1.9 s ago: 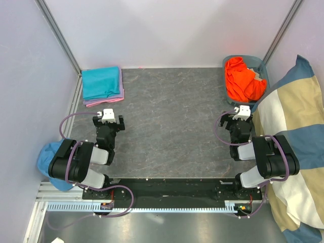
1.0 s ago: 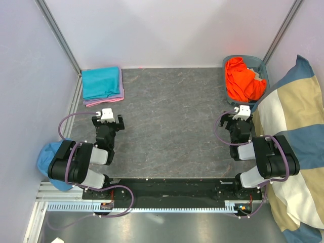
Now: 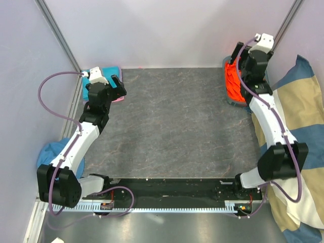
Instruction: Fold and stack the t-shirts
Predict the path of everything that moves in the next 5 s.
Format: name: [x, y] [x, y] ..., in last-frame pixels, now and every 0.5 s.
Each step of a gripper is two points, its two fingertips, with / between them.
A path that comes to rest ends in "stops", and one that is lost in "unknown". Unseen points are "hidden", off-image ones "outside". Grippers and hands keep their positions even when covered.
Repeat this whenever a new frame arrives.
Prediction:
orange t-shirt: [243, 82] [243, 82] [243, 82] [243, 82] [241, 73] [209, 60] [195, 76] [195, 107] [195, 130] [195, 130] [190, 128]
robot's left gripper: [106, 89]/[122, 83] [112, 103]/[128, 98] [114, 113]/[130, 109] [114, 115]/[130, 111] [114, 117]/[130, 113] [115, 117]/[130, 113] [115, 118]/[129, 114] [125, 127]/[137, 123] [144, 136]/[156, 134] [152, 129]/[156, 129] [153, 129]/[153, 129]
robot's right gripper: [236, 53]/[255, 58] [238, 61]/[254, 66] [238, 83]/[251, 88] [239, 87]/[246, 89] [242, 77]/[242, 77] [221, 21]/[221, 21] [193, 103]/[202, 103] [194, 117]/[210, 118] [198, 121]/[214, 122] [200, 123]/[217, 125] [202, 126]/[219, 127]

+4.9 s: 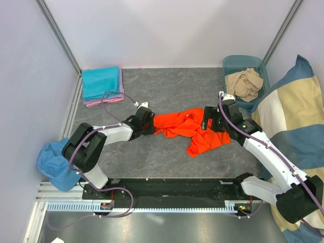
orange t-shirt: [195, 130] [175, 123] [170, 124] [170, 127] [170, 127] [178, 111] [175, 104] [171, 115] [171, 126] [168, 125] [165, 124]
robot's left gripper: [156, 130]/[156, 130] [135, 92]/[135, 92] [135, 108]/[135, 108] [135, 111]/[135, 111] [134, 112]/[134, 112] [126, 98]/[126, 98] [108, 79]/[108, 79] [110, 89]/[110, 89] [123, 103]/[123, 103] [126, 96]/[126, 96] [128, 97]/[128, 97]
robot's right gripper: [202, 124]/[219, 125] [202, 130]/[218, 132] [197, 131]/[211, 133] [196, 138]/[209, 141] [200, 138]/[200, 138] [209, 102]/[209, 102] [228, 93]/[228, 93] [226, 108]/[226, 108] [214, 122]/[214, 122] [200, 116]/[213, 118] [190, 133]/[202, 135]

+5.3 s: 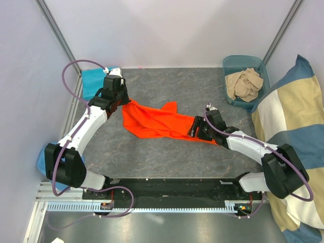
orange t-shirt: [164, 124] [168, 118] [175, 97] [172, 89] [171, 103] [176, 118] [171, 92] [165, 78] [169, 107] [172, 122] [172, 122]
robot's left gripper: [128, 97]/[128, 97] [128, 98]/[128, 98] [115, 63]/[115, 63] [105, 65]/[105, 65] [99, 84]/[99, 84] [128, 74]/[128, 74] [128, 37]/[128, 37] [123, 120]/[123, 120] [126, 143]/[127, 142] [114, 130]/[126, 124] [118, 134]/[130, 126]
robot's right gripper: [188, 133]/[198, 136] [193, 133]/[193, 133] [220, 67]/[220, 67] [237, 66]/[237, 66] [240, 76]/[240, 76] [219, 77]/[219, 77] [225, 43]/[225, 43] [213, 124]/[213, 124] [207, 139]/[217, 142] [207, 132]/[219, 136] [206, 127]/[218, 131]

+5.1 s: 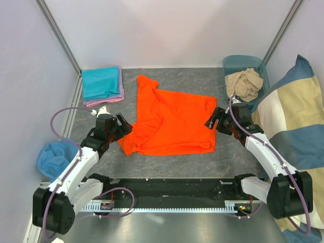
orange t-shirt: [172, 122] [172, 122] [172, 122] [172, 122] [172, 122] [172, 122] [172, 122] [172, 122] [173, 122] [177, 123] [174, 130]
robot's left gripper: [119, 133]/[131, 126] [124, 134]/[129, 131] [125, 134]/[129, 132] [123, 136]/[124, 134] [119, 141]/[121, 139] [120, 141]/[122, 139] [122, 140]/[123, 139] [131, 126]/[132, 126] [151, 131]/[152, 131] [160, 119]/[161, 119] [180, 106]/[180, 106]
robot's right gripper: [205, 124]/[217, 128] [202, 123]/[214, 126] [201, 124]/[212, 127] [199, 123]/[210, 126] [192, 117]/[204, 120] [181, 106]/[193, 107] [184, 111]/[196, 112] [185, 112]/[198, 114] [186, 113]/[198, 114] [187, 126]/[199, 126] [164, 150]/[176, 148]

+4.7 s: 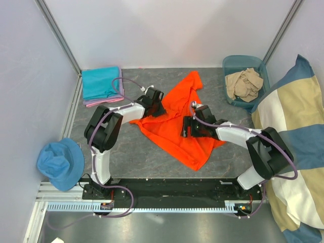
orange t-shirt: [180, 124] [171, 134] [171, 134] [171, 134] [171, 134] [172, 134] [176, 126] [178, 136] [175, 138] [173, 137] [171, 136]
robot's left gripper: [165, 113]/[166, 112] [184, 110]/[185, 110] [160, 96]/[162, 95] [153, 140]/[153, 140] [174, 154]/[175, 154] [182, 158]/[182, 158] [162, 146]/[163, 146] [144, 134]/[144, 134] [141, 127]/[141, 127] [138, 127]/[138, 127] [132, 128]/[132, 128]
robot's right gripper: [181, 135]/[194, 134] [158, 153]/[171, 150] [167, 126]/[182, 122] [177, 107]/[192, 107] [157, 106]/[169, 105] [149, 120]/[159, 119] [160, 114]/[172, 113] [175, 119]/[189, 118] [184, 125]/[199, 123] [208, 114]/[224, 116] [205, 123]/[221, 127]

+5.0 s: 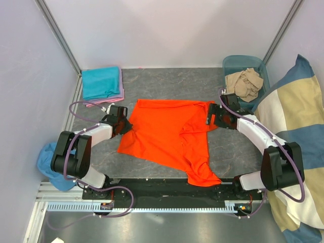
orange t-shirt: [171, 136] [171, 136] [170, 129] [169, 116] [173, 110] stops
robot's left gripper: [132, 128]/[132, 128] [132, 128]/[132, 128] [132, 127]/[132, 127] [133, 115]/[133, 115] [131, 107]/[131, 107] [132, 127]/[132, 127] [132, 132]/[135, 129] [133, 131]/[137, 129] [136, 132]/[138, 130] stops
robot's right gripper: [206, 123]/[222, 126] [191, 123]/[204, 126] [187, 111]/[199, 114] [185, 98]/[197, 101] [191, 93]/[204, 97] [192, 108]/[207, 110] [213, 133]/[228, 141] [219, 146]/[233, 154] [217, 151]/[232, 158] [215, 149]/[229, 156] [218, 145]/[234, 152]

